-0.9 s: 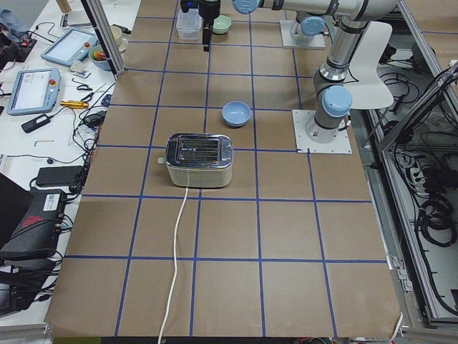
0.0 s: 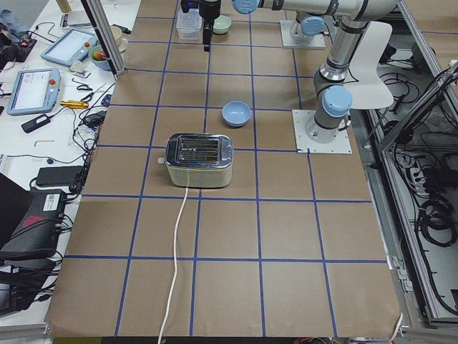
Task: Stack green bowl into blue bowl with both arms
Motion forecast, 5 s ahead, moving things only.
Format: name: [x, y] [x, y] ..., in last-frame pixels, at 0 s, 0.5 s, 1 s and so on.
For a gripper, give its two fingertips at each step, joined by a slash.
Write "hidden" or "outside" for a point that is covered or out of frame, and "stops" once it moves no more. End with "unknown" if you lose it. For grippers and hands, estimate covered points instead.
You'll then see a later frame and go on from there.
blue bowl: [236, 114] [236, 114] [236, 114] [236, 114] [236, 114] [236, 114] [236, 114] [236, 114] [233, 107] [224, 90] [215, 72]
right gripper: [206, 52]/[206, 48] [207, 51]/[207, 47] [207, 50]/[207, 47] [212, 56]/[211, 52] [219, 67]/[219, 63] [232, 94]/[232, 89] [237, 104]/[237, 99] [239, 107]/[238, 104] [236, 103]/[235, 100] [226, 84]/[226, 82] [216, 66]/[216, 63]

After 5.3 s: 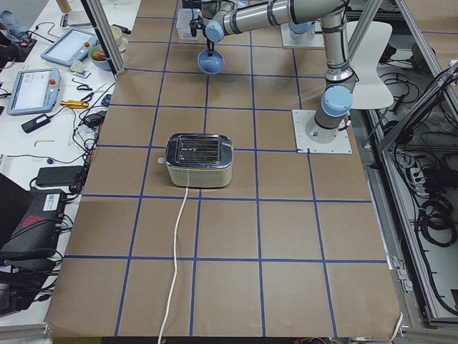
blue bowl: [210, 62] [207, 65] [204, 68] stops
green bowl: hidden hidden hidden hidden [203, 31] [203, 44] [203, 55] [203, 62] [203, 66] stops
left gripper: [214, 9]/[214, 6] [211, 10]/[211, 7] [208, 11]/[208, 8] [205, 16]/[205, 13] [203, 25]/[203, 22] [203, 37]/[203, 35] [203, 48]/[203, 45] [203, 51]/[203, 47] [204, 50]/[204, 46] [205, 43]/[205, 39] [206, 37]/[206, 33]

